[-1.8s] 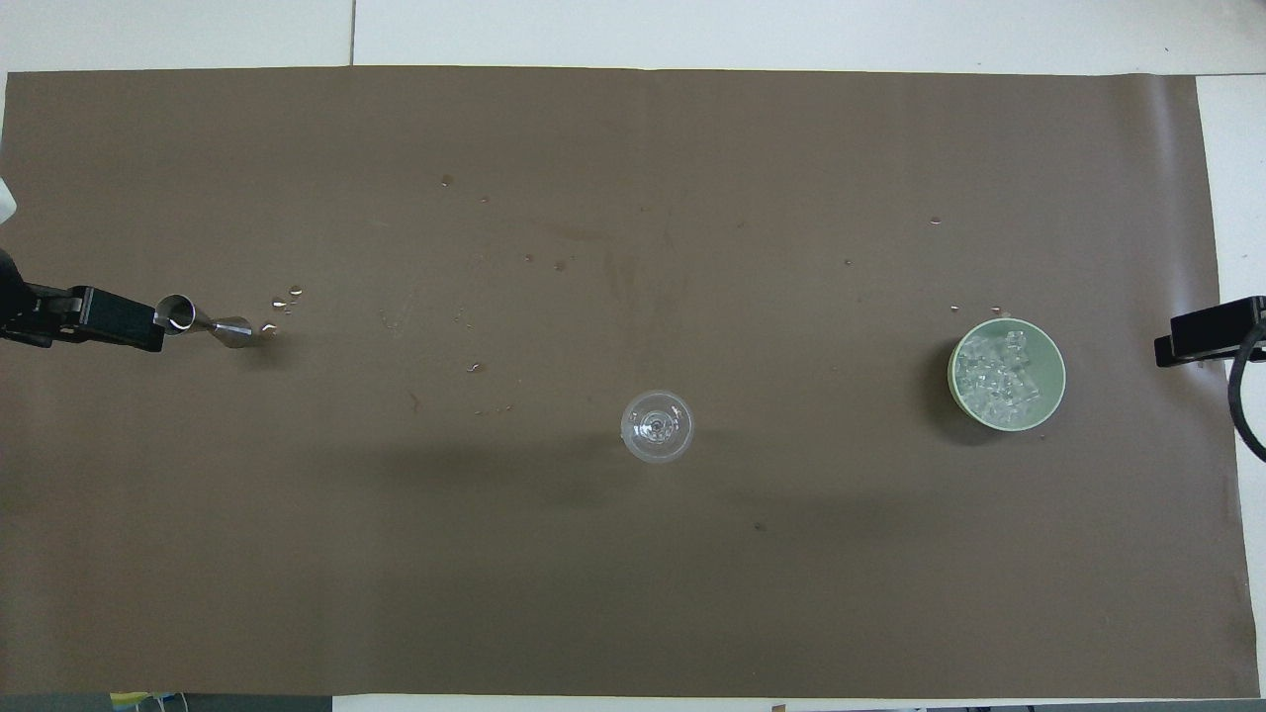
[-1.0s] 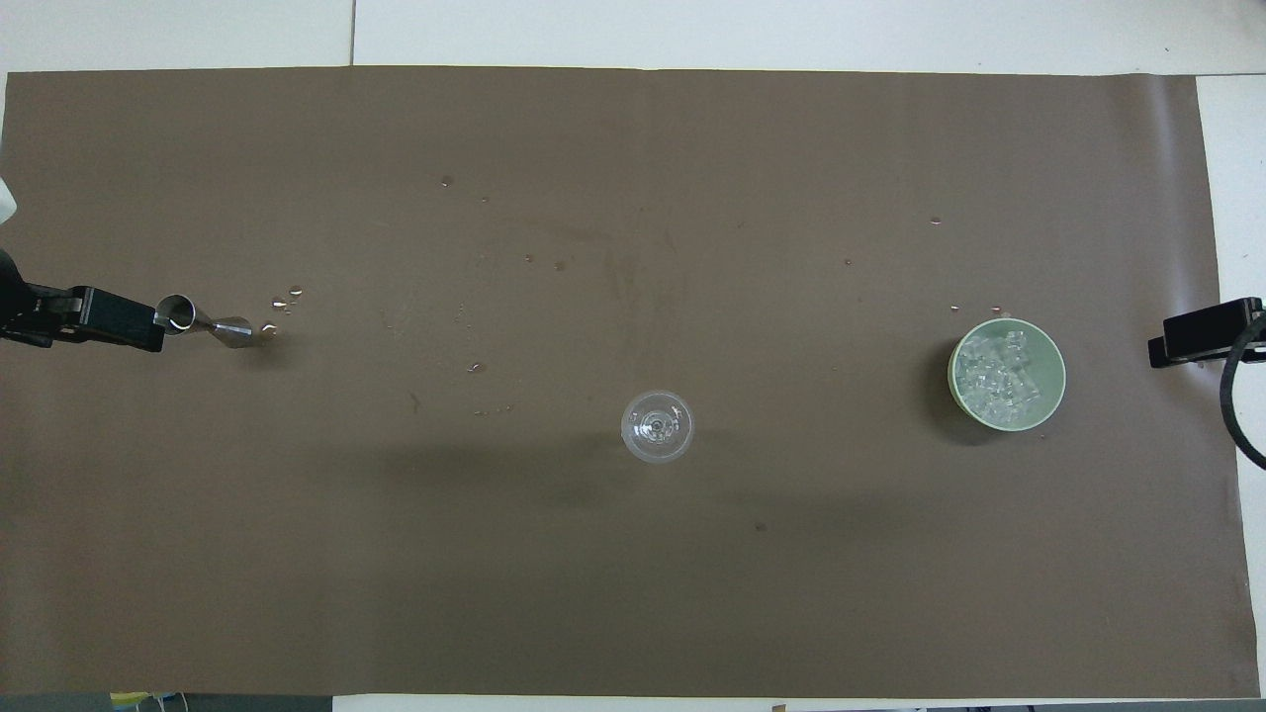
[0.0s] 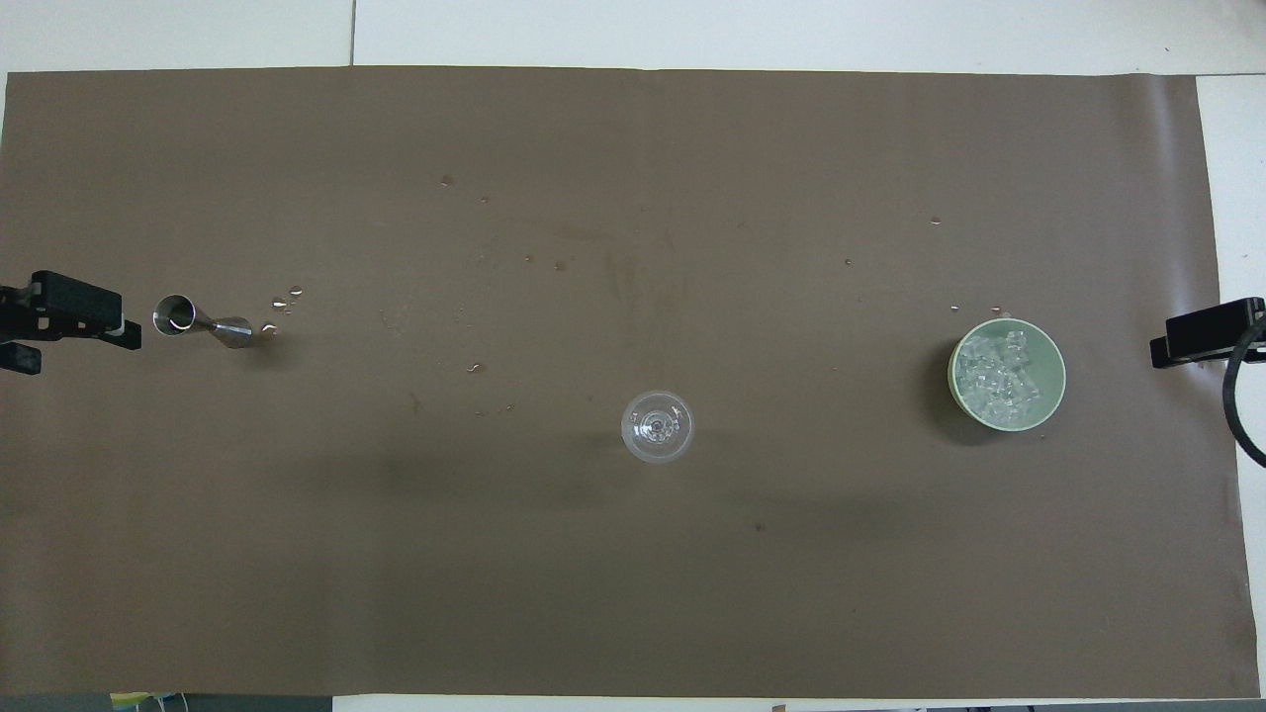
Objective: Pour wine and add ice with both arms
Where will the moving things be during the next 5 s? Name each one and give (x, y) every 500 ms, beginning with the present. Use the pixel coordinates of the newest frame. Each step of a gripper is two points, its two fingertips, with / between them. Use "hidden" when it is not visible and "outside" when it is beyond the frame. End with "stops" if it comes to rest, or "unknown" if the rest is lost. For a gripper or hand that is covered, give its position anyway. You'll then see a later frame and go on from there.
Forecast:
steel jigger: (202, 322) (202, 322) (202, 322) (202, 322) (202, 322) (202, 322) (202, 322) (202, 322) (202, 322) (207, 317) (257, 292)
robot's left gripper: (131, 335)/(37, 361) (145, 253)/(101, 335) (93, 226)/(85, 309) (114, 242)/(114, 313) (176, 269)/(175, 336) (197, 304)/(202, 370) (202, 312)/(216, 378) (198, 296)/(219, 360) (206, 295)/(224, 343) (221, 311)/(226, 325) (281, 279)/(286, 294)

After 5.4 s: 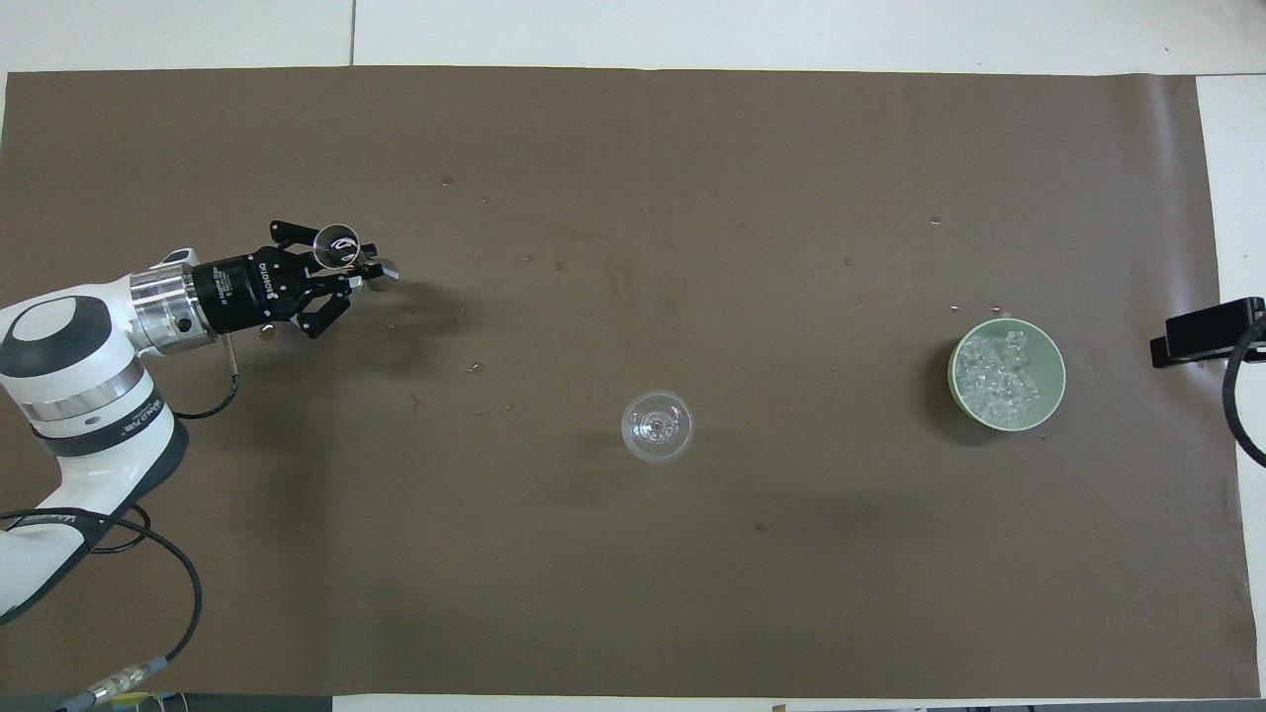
steel jigger: (352, 255) (454, 253) (507, 312) (541, 373) (574, 403) (613, 417) (621, 421) (630, 423) stops
robot's left gripper: (377, 247)/(382, 262) (483, 243)/(488, 260) (516, 307)/(518, 326) (541, 370)/(540, 389) (566, 393)/(563, 412) (591, 400)/(589, 420) (592, 403)/(589, 422) (594, 392)/(590, 411) stops
robot's right gripper: outside/(1160, 354) outside/(1161, 354) outside/(1159, 356) (1230, 341)/(1123, 347) (1176, 332)/(1084, 344) (1174, 359)/(1090, 370) (1123, 342)/(1046, 361) (1065, 341)/(1008, 369) (1056, 336)/(1015, 370) (998, 339)/(962, 371) (1005, 344)/(975, 375)

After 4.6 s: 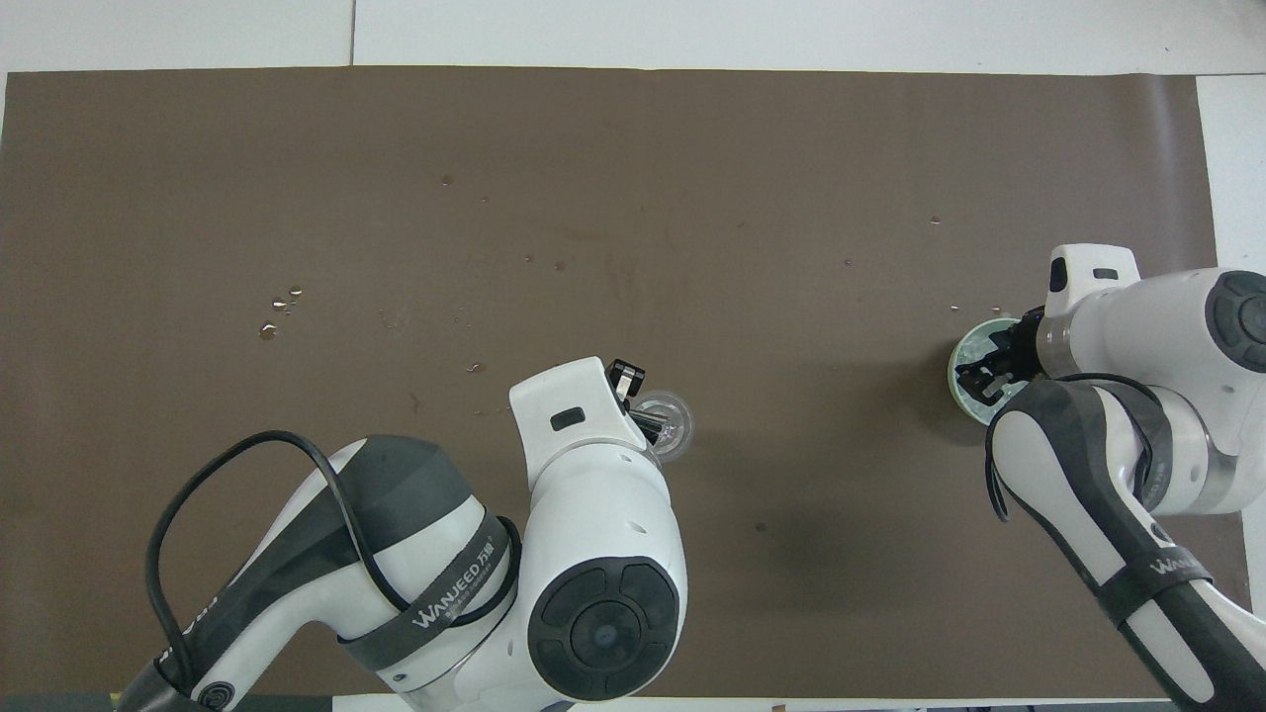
steel jigger: (639, 423) (628, 413) (546, 355) (414, 306) (288, 280) (226, 278) (206, 279) (188, 296) (187, 309) stops
robot's left gripper: (600, 391)/(592, 409) (591, 382)/(585, 401) (527, 331)/(524, 351) (408, 290)/(408, 309) (293, 272)/(298, 289) (243, 275)/(248, 290) (230, 273)/(235, 288) (202, 290)/(207, 304) (204, 299)/(211, 316) (167, 307)/(184, 376) (101, 297)/(102, 371)
robot's right gripper: (993, 340)/(960, 371) (1006, 350)/(976, 381) (1003, 357)/(974, 386) (1008, 362)/(981, 389) (1004, 368)/(979, 394) (1004, 371)/(980, 396) (1001, 379)/(981, 399) stops

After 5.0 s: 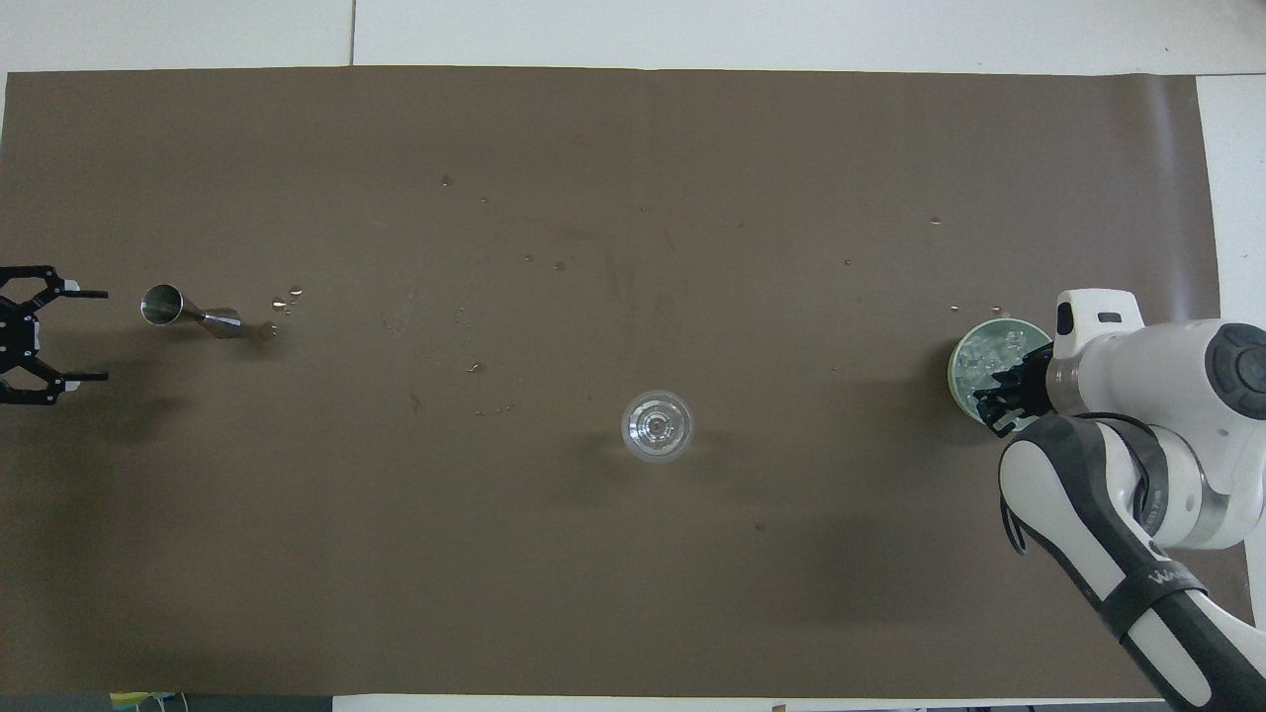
clear ice cube: (995, 380) (995, 380) (1002, 375) (963, 363) hidden hidden hidden hidden (659, 423) stops
robot's left gripper: (103, 298)/(105, 372) (74, 254)/(46, 331) (142, 286)/(63, 333) (186, 322)/(85, 337) (169, 298)/(64, 302) (154, 306)/(50, 306) (115, 312)/(10, 313) stops
robot's right gripper: (995, 380)/(979, 396) (992, 383)/(980, 396) (995, 377)/(982, 390) (1013, 364)/(999, 377) (834, 372)/(812, 379) (692, 420)/(668, 424) (674, 429)/(651, 433) (677, 432)/(643, 438) (714, 404)/(651, 413) (909, 339)/(814, 333) (1138, 343)/(1038, 328)

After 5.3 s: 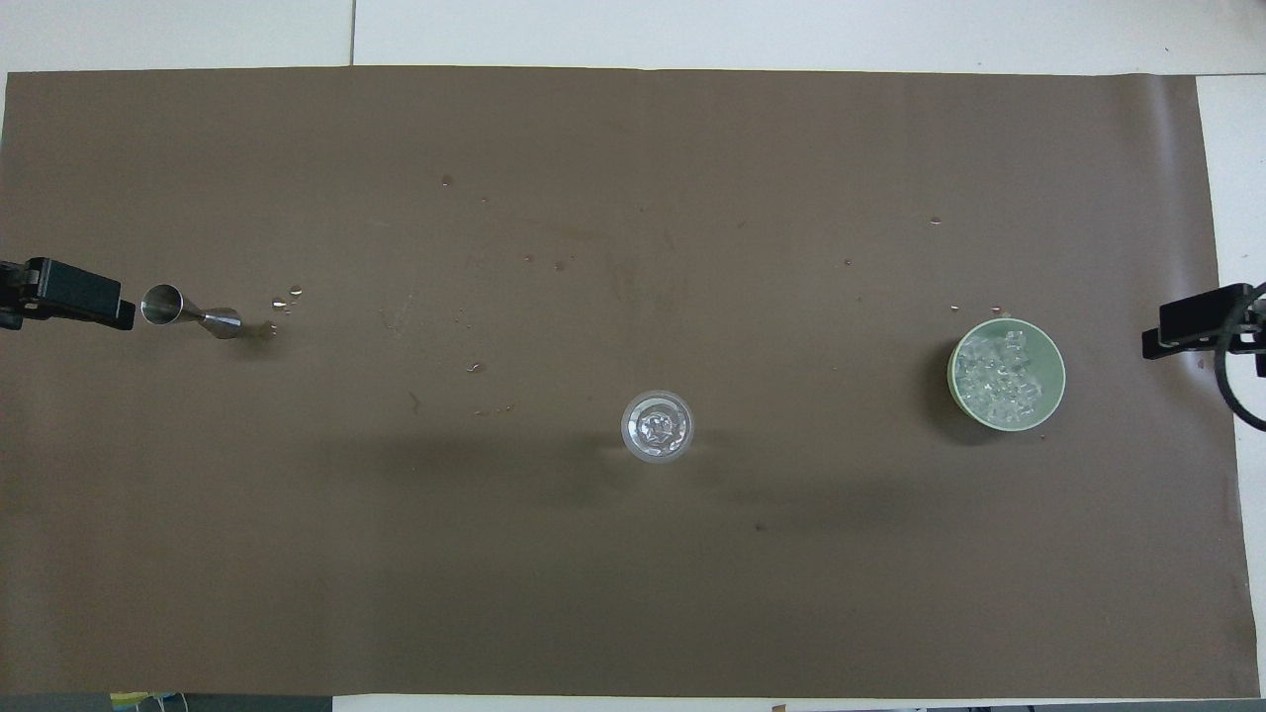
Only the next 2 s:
robot's right gripper: (1240, 360)/(1135, 343) outside/(1203, 355) outside/(1192, 347) outside/(1178, 332) outside/(1175, 334)

